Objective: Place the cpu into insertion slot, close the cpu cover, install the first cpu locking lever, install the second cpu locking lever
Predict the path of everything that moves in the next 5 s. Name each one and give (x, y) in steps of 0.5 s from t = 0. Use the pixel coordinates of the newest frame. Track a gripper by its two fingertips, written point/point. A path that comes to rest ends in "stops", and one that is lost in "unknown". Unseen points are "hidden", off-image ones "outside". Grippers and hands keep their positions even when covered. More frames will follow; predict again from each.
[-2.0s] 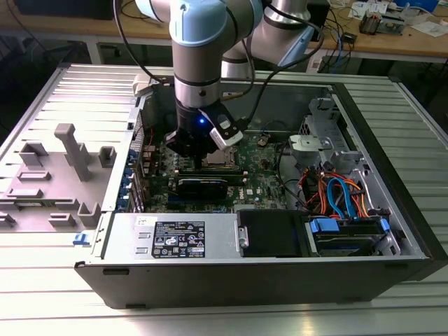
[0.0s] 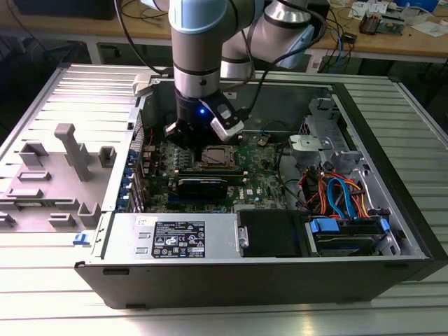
gripper: (198, 157)/(197, 157) (199, 154)/(198, 154) (206, 154)/(205, 154) (212, 154)/(211, 154) (215, 154)/(215, 154) (215, 153)/(215, 153) (216, 152)/(215, 152) (218, 153)/(217, 153) stops

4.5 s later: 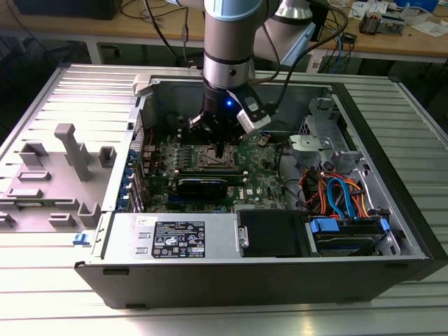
gripper: (220, 153)/(219, 153) (221, 154)/(220, 154) (221, 154)/(221, 154) (222, 156)/(221, 157) (222, 158)/(221, 158) (220, 160)/(219, 160) (212, 160)/(211, 160) (207, 160)/(207, 160) (206, 161)/(205, 161) (205, 163)/(204, 163) (202, 165)/(201, 165)

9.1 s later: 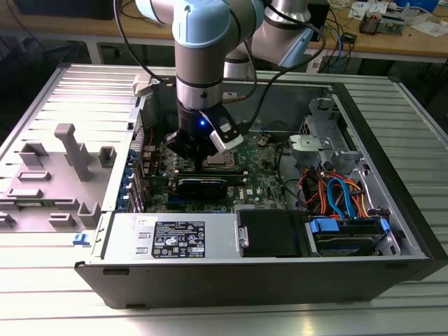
gripper: (198, 166)/(198, 167) (199, 166)/(198, 166) (198, 166)/(198, 166) (198, 166)/(198, 166) (198, 162)/(198, 162) (198, 158)/(198, 158) (198, 154)/(198, 154) (199, 151)/(198, 151) (201, 150)/(200, 150) (208, 149)/(207, 150) (212, 150)/(211, 150)

